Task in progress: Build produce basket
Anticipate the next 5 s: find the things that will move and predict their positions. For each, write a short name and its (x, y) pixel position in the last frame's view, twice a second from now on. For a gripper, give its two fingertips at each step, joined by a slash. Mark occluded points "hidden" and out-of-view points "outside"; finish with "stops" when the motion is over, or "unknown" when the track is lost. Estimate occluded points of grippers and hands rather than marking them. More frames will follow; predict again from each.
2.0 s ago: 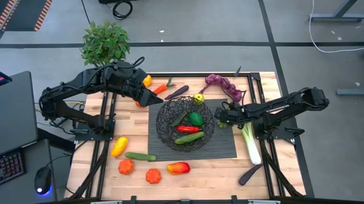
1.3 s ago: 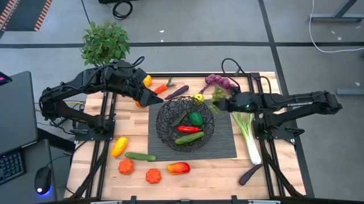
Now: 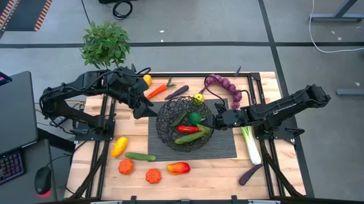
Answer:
green grape bunch: (204, 126) (198, 128) (193, 129) stops
robot's left gripper: (153, 106)/(157, 115) (154, 106)/(157, 115) (153, 102)/(157, 112) (155, 88)/(160, 95) (157, 78)/(164, 84) (157, 58)/(163, 63) (156, 54)/(162, 63) (156, 55)/(162, 63) stops
robot's right gripper: (198, 123)/(204, 124) (196, 119)/(201, 120) (198, 97)/(203, 98) (202, 87)/(208, 87) (205, 87)/(212, 86) (198, 90)/(205, 92) (204, 89)/(212, 91) (204, 89)/(212, 92) (200, 86)/(209, 89) (199, 89)/(211, 92) (198, 93)/(209, 98)

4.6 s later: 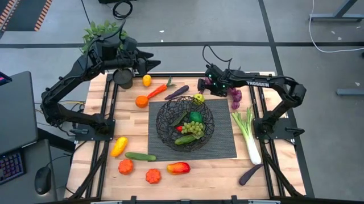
yellow-green apple: (198, 99) (198, 99) (197, 99) (197, 100) (196, 101) (196, 103) (169, 121) (175, 136) (174, 134) (175, 133) (176, 131)
robot's left gripper: (154, 55)/(161, 62) (153, 58)/(160, 65) (152, 61)/(159, 67) (151, 63)/(159, 69) (151, 62)/(159, 68) (145, 69)/(154, 76) (133, 82)/(144, 89) (135, 82)/(145, 88) (138, 79)/(148, 85) (136, 85)/(146, 90) (136, 92)/(146, 98)
robot's right gripper: (199, 90)/(210, 93) (197, 93)/(208, 98) (191, 97)/(201, 101) (192, 95)/(201, 99) (188, 84)/(195, 88) (192, 102)/(200, 102) (195, 106)/(204, 104) (221, 127)/(229, 120) (222, 142)/(228, 132) (218, 153)/(223, 143) (219, 159)/(224, 148)

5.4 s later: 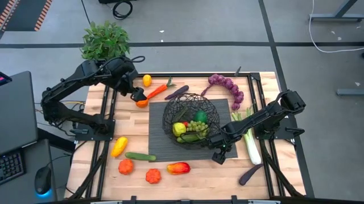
robot's left gripper: (136, 93)/(147, 99) (136, 93)/(147, 99) (136, 93)/(147, 98) (137, 93)/(147, 99) (137, 93)/(147, 99) (137, 93)/(147, 99) (136, 93)/(147, 99) (137, 93)/(147, 99) (129, 85)/(141, 94) (142, 86)/(150, 94) (149, 83)/(154, 91)
robot's right gripper: (218, 161)/(224, 151) (220, 146)/(228, 137) (224, 152)/(233, 145) (223, 152)/(232, 147) (223, 152)/(232, 147) (222, 155)/(231, 151) (220, 157)/(229, 153) (222, 157)/(231, 152) (219, 158)/(227, 153) (214, 148)/(220, 144) (213, 145)/(219, 142)

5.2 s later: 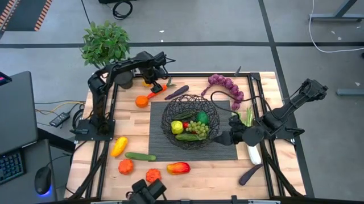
orange carrot: (160, 90) (160, 90) (162, 84) (164, 77) (184, 98) (187, 104) (186, 109) stops
robot's left gripper: (151, 85)/(156, 93) (156, 90)/(160, 97) (156, 92)/(157, 94) (160, 81)/(161, 81) (179, 101)/(180, 102) (181, 103)/(183, 107) (174, 83)/(180, 91) (167, 69)/(171, 75) (171, 77)/(174, 83) (174, 78)/(178, 85) (179, 84)/(184, 91)
robot's right gripper: (212, 140)/(218, 138) (212, 128)/(218, 127) (212, 125)/(218, 125) (215, 127)/(220, 126) (216, 122)/(221, 118) (216, 121)/(220, 118) (216, 121)/(220, 118) (215, 117)/(219, 115) (215, 114)/(219, 115) stops

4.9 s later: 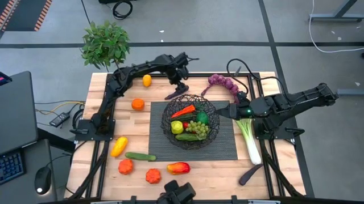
purple eggplant: (178, 92) (178, 92) (178, 92) (179, 95) (181, 88) (185, 87) stops
robot's left gripper: (178, 85)/(183, 91) (176, 91)/(181, 97) (177, 91)/(181, 96) (178, 92)/(180, 94) (181, 87)/(182, 88) (184, 80)/(184, 81) (181, 78)/(185, 83) (183, 86)/(188, 93) (183, 84)/(187, 89) (184, 81)/(189, 84) (186, 86)/(192, 91)

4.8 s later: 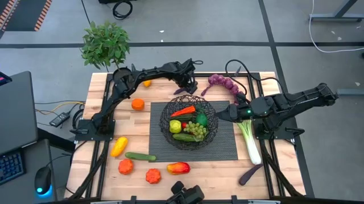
purple eggplant: (186, 88) (186, 88) (186, 88) (186, 90) (185, 91) (184, 93) (184, 104) (184, 115) stops
robot's left gripper: (186, 86)/(191, 90) (184, 84)/(190, 90) (184, 85)/(190, 91) (186, 88)/(189, 91) (186, 79)/(187, 82) (183, 89)/(184, 92) (182, 106)/(184, 110) (180, 110)/(185, 120) (179, 109)/(184, 118) (181, 105)/(185, 113) (176, 109)/(179, 118)
robot's right gripper: (214, 115)/(218, 118) (214, 116)/(218, 118) (214, 116)/(218, 119) (214, 116)/(218, 119) (214, 117)/(218, 118) (214, 114)/(217, 113) (214, 114)/(216, 112) (216, 124)/(217, 120) (230, 138)/(237, 134) (243, 166)/(247, 156) (252, 187)/(250, 173)

